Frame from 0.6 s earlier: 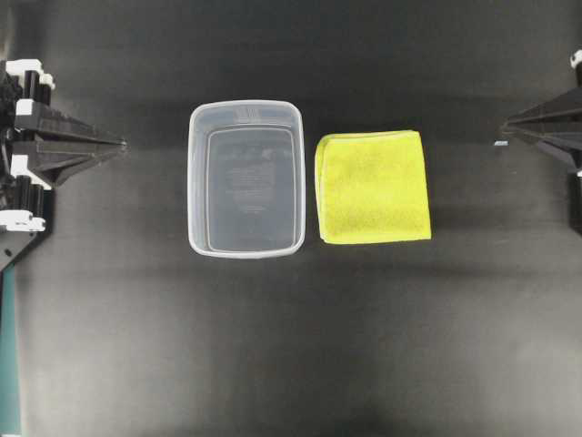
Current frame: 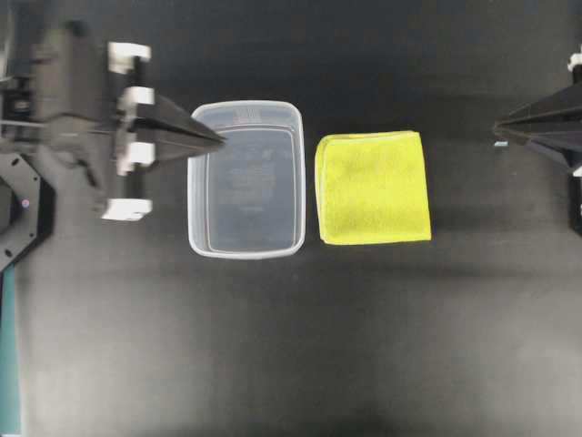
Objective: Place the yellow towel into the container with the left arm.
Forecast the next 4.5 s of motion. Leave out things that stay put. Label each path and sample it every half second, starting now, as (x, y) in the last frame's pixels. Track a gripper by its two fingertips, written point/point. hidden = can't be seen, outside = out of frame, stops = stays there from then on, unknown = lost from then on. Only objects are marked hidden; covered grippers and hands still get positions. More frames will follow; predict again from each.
yellow towel: (373, 188) (373, 188) (373, 188) (373, 188) (375, 185) (361, 166) (289, 148) (251, 158) (248, 169) (249, 180)
robot's left gripper: (219, 135)/(219, 142) (307, 134)/(308, 149) (372, 127)/(374, 190) (375, 154)/(372, 209) (379, 182)/(378, 197) (383, 150)/(383, 160) (278, 134)/(278, 145) (246, 146)/(245, 156) (247, 157)/(246, 168) (246, 132)/(245, 191)
robot's right gripper: (508, 128)/(508, 114) (528, 148)/(527, 73) (552, 141)/(551, 64) (555, 140)/(553, 64) (554, 141)/(552, 65) (571, 136)/(569, 58) (575, 136)/(573, 58) (576, 135)/(574, 57) (579, 134)/(577, 56) outside

